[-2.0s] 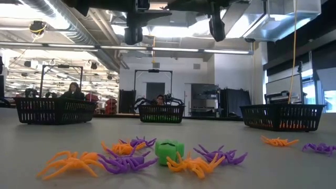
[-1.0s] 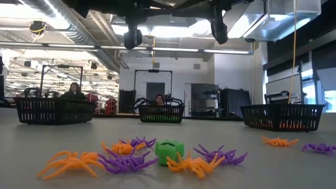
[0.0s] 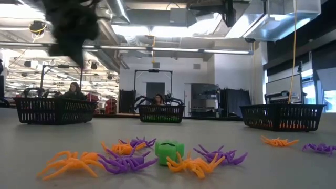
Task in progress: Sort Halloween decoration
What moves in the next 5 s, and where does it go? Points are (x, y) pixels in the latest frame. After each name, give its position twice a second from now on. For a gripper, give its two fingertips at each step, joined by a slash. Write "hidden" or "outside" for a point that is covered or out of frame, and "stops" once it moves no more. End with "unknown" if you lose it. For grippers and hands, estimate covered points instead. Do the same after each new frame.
orange toy spider: (279, 141) (279, 141) (279, 141) (279, 141) (279, 141) (276, 141) (271, 141) (267, 140) (256, 134) (250, 113) (262, 63)
purple toy spider: (220, 156) (220, 156) (220, 156) (220, 156) (220, 156) (220, 156) (220, 156) (220, 156) (207, 157) stops
robot's left gripper: (85, 67)/(85, 67) (63, 76)/(66, 74) (100, 61)/(104, 55) (132, 25)/(133, 17) (131, 25)/(132, 16) (133, 16)/(133, 6) (132, 10)/outside (132, 10)/(132, 0) (132, 11)/(132, 1) stops
robot's right gripper: outside/(189, 7) outside/(188, 3) outside/(223, 21) (308, 24)/(296, 50) (295, 64)/(285, 88) (270, 77)/(266, 93) (278, 113)/(266, 119) (284, 154)/(271, 150) (266, 148)/(263, 147) (261, 135)/(261, 135) (270, 71)/(270, 71)

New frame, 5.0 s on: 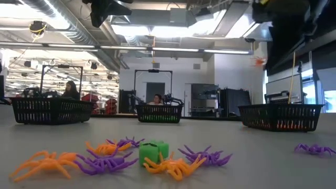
orange toy spider: hidden hidden hidden hidden hidden hidden hidden (281, 61) (274, 69) hidden hidden
purple toy spider: (205, 157) (205, 157) (205, 157) (205, 157) (206, 157) (210, 157) (214, 156) stops
robot's right gripper: (267, 71)/(267, 71) (285, 76)/(288, 78) (287, 22)/(283, 41) outside outside outside outside (274, 59)/(274, 59) (268, 64)/(270, 65) (248, 29)/(249, 40) (286, 52)/(274, 68)

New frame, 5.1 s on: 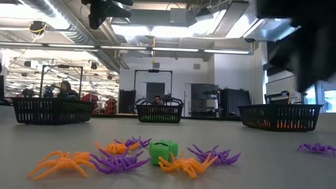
purple toy spider: (318, 149) (310, 147) (303, 146) (293, 137) (265, 94) (202, 40) (191, 31) (182, 24) (181, 23) (180, 22) (175, 21)
robot's left gripper: (131, 15)/(133, 6) (131, 16)/(132, 6) (131, 17)/(132, 7) (130, 17)/(132, 7) (132, 14)/(133, 4) (155, 23)/(160, 9) (180, 18)/(183, 4) (178, 24)/(182, 11) (174, 36)/(178, 23) (174, 36)/(179, 23) (178, 25)/(181, 11)
robot's right gripper: (331, 83)/(308, 95) outside/(329, 150) outside/(317, 162) (334, 158)/(332, 158) (280, 98)/(280, 98) (201, 39)/(201, 39) (191, 31)/(191, 31) (187, 25)/(187, 25) (188, 26)/(188, 26) (184, 21)/(184, 21) (178, 26)/(178, 26)

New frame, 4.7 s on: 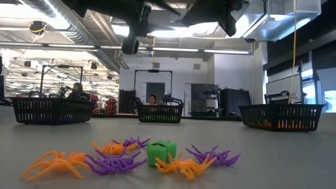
purple toy spider: (178, 22) (173, 21) (172, 20) (169, 22) (160, 29) hidden hidden hidden hidden hidden hidden
robot's left gripper: (177, 31)/(181, 17) (176, 30)/(180, 16) (176, 28)/(179, 16) (177, 22)/(177, 22) (148, 39)/(148, 39) (63, 64)/(63, 64) (61, 65)/(66, 61) (118, 16)/(119, 7) (127, 5)/outside stops
robot's right gripper: (182, 25)/(182, 25) (177, 24)/(177, 24) (176, 23)/(176, 23) (175, 20)/(176, 21) (190, 5)/(194, 18) (188, 1)/(192, 13) outside/(195, 11) outside/(287, 8) outside outside outside

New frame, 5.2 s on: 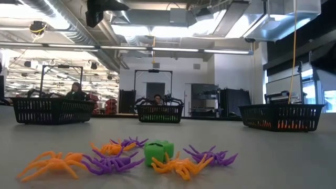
purple toy spider: hidden hidden hidden (318, 109) (191, 9) hidden hidden hidden (156, 9) (153, 12) (150, 14)
purple toy spider: (210, 157) (210, 157) (212, 157) (217, 156) stops
robot's left gripper: (129, 8)/outside (128, 8)/outside (128, 7)/outside (128, 8)/outside (134, 2)/outside outside outside (143, 1)/outside (148, 9)/outside (150, 16)/(154, 8) (151, 21)/(154, 13)
robot's right gripper: outside outside outside (322, 115)/(321, 115) (186, 10)/(186, 10) outside outside (156, 1)/(156, 1) (155, 10)/(155, 10) (151, 15)/(151, 15) (151, 13)/(151, 13)

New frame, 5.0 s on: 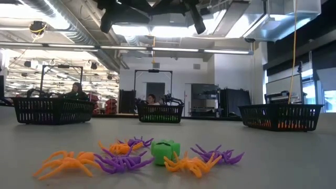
purple toy spider: (150, 14) (150, 14) (138, 27) (83, 53) (61, 64) hidden hidden hidden hidden hidden hidden
purple toy spider: (217, 156) (217, 156) (217, 156) (217, 156) (217, 156) (217, 156) (217, 156) (216, 156) (212, 142) (204, 108) (195, 74)
robot's left gripper: (151, 21)/(154, 13) (153, 17)/(153, 17) (140, 28)/(140, 27) (75, 55)/(75, 55) (56, 72)/(56, 72) (63, 65)/(69, 58) outside outside outside outside (108, 3)/outside
robot's right gripper: (151, 13)/(151, 13) (150, 13)/(150, 13) outside/(157, 12) outside/(167, 10) outside/(165, 8) outside (275, 5)/(230, 52) (227, 124)/(204, 126) (219, 171)/(206, 159) (224, 156)/(220, 153) (189, 81)/(189, 82)

